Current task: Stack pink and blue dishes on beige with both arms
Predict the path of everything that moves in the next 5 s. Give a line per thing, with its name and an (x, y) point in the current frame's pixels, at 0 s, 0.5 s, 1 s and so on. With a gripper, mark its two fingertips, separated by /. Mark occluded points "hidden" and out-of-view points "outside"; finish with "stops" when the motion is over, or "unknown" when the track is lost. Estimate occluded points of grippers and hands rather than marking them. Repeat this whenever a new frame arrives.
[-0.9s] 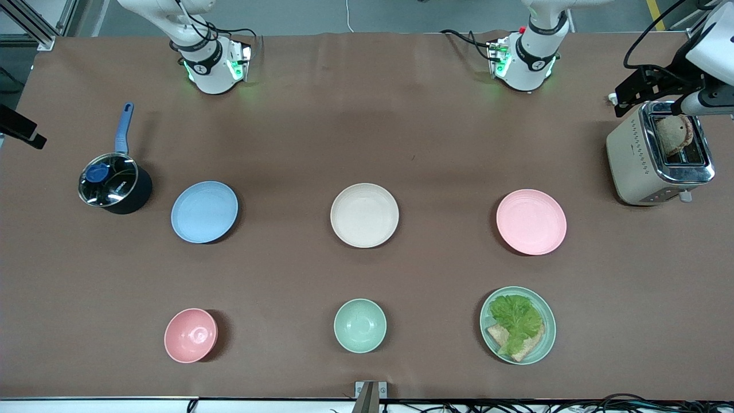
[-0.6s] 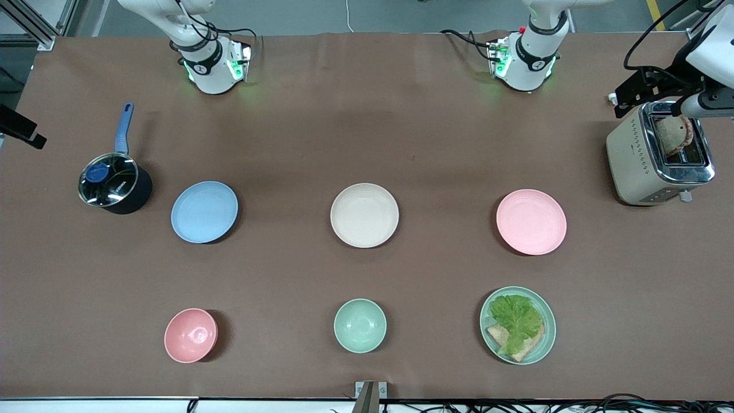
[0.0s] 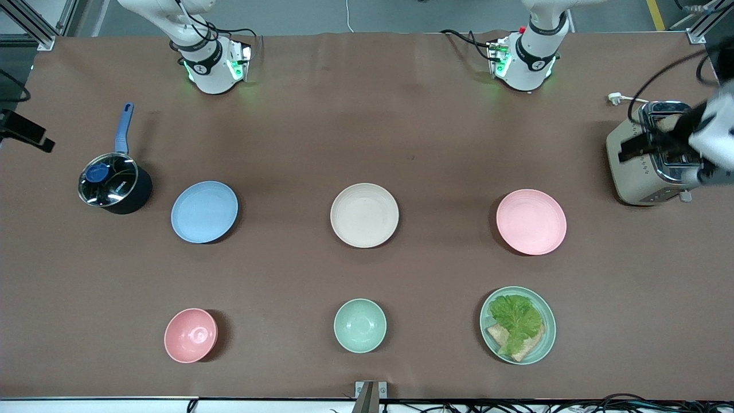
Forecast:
pink plate: (531, 221) (531, 221) (531, 221) (531, 221) (532, 221) (492, 217) (441, 213) (398, 207) (373, 208) (367, 213) (366, 213)
blue plate: (204, 212) (204, 212) (204, 212) (204, 212) (204, 212) (208, 212) (212, 213) (214, 216) (252, 223) (316, 223) (336, 217)
robot's left gripper: (622, 159)/(666, 157) (597, 205)/(630, 206) (578, 221)/(604, 226) (560, 224)/(576, 228) (562, 226)/(566, 227) (540, 227)/(541, 227) (466, 205)/(467, 205) (416, 198)/(417, 197) (404, 202)/(405, 202) (400, 208)/(402, 208) (399, 218)/(418, 217)
robot's right gripper: (7, 141)/(52, 148) (76, 196)/(112, 196) (125, 223)/(156, 219) (154, 233)/(177, 223) (171, 228)/(189, 220) (183, 223)/(187, 221) (181, 219)/(182, 219) (166, 217)/(167, 217) (221, 227)/(222, 227) (288, 222)/(290, 222) (303, 215)/(305, 215)

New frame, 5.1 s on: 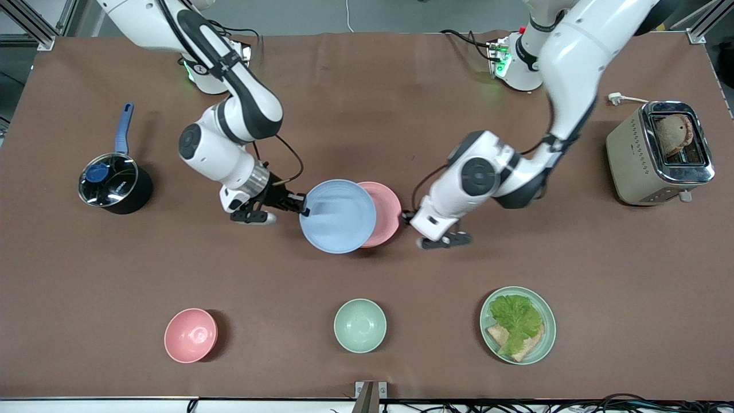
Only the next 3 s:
blue plate: (338, 216) (358, 211) (361, 212) stops
robot's left gripper: (403, 223)/(425, 221) (477, 243)/(513, 234) (564, 195)/(612, 191) (618, 147)/(673, 147) (637, 120)/(691, 122) (618, 117)/(669, 120) (604, 116)/(654, 119)
robot's right gripper: (306, 214)/(307, 214) (327, 209)/(329, 209) (332, 207)/(334, 207) (325, 211)/(339, 210) (258, 221)/(286, 220) (137, 204)/(174, 206) (47, 168)/(90, 176)

